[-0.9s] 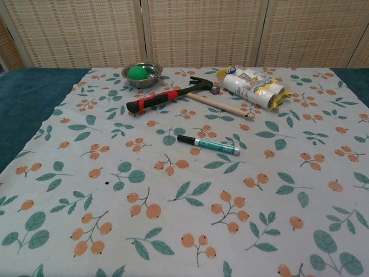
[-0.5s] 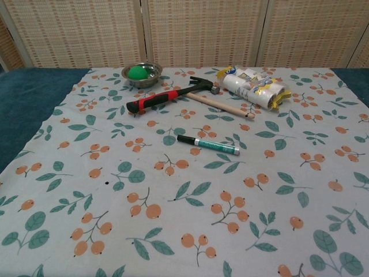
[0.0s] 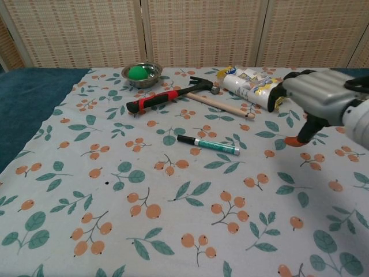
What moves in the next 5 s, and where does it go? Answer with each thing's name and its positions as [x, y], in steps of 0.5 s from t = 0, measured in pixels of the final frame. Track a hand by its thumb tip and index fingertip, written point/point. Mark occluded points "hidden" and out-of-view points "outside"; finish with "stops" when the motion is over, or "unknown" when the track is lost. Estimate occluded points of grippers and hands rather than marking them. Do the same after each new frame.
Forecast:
green and white marker body: [215, 147] [215, 147] [216, 149] [216, 145] [195, 130] [187, 126] [180, 132] [178, 133] [173, 136] [169, 138] [168, 138]
black marker cap: [186, 140] [186, 140] [187, 150] [187, 145] [161, 133] [152, 127] [145, 131] [142, 132] [138, 134] [134, 136] [133, 136]
left robot hand: outside outside outside outside [14, 126]/[25, 113] [89, 134]/[95, 118] [110, 140]/[111, 126] [118, 137]/[114, 127] [124, 139]/[117, 132] [128, 140]/[120, 135] [129, 140]/[119, 134]
right robot hand: [286, 140]/[270, 111] [228, 152]/[220, 132] [224, 154]/[219, 143] [222, 151]/[220, 141] [203, 135]/[198, 125] [194, 132]/[190, 121] [187, 137]/[183, 126] [184, 138]/[180, 128] [179, 142]/[176, 131] [176, 144]/[173, 133] [175, 144]/[171, 133]

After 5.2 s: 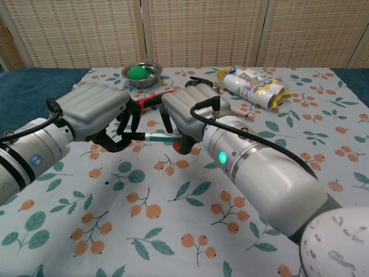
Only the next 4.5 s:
green and white marker body: [168, 137] [163, 140] [165, 137] [174, 133] [166, 137] [165, 139] [166, 134] [174, 128] [192, 131] [210, 154]
black marker cap: [133, 136] [129, 131] [130, 132] [139, 131] [131, 133] [130, 133] [130, 128] [125, 124] [120, 128] [114, 149]
left robot hand: [129, 140]/[119, 134] [133, 130]/[134, 124] [127, 126]/[127, 122] [120, 134]/[134, 114] [128, 137]/[126, 129] [131, 137]/[126, 130] [131, 133]/[126, 125] [126, 130]/[118, 122] [121, 133]/[113, 126] [114, 154]/[107, 147]
right robot hand: [174, 144]/[171, 133] [169, 147]/[165, 135] [171, 144]/[167, 132] [180, 140]/[176, 129] [172, 144]/[169, 132] [171, 146]/[168, 134] [171, 141]/[168, 129] [180, 135]/[177, 123] [200, 138]/[195, 127] [219, 160]/[214, 149]

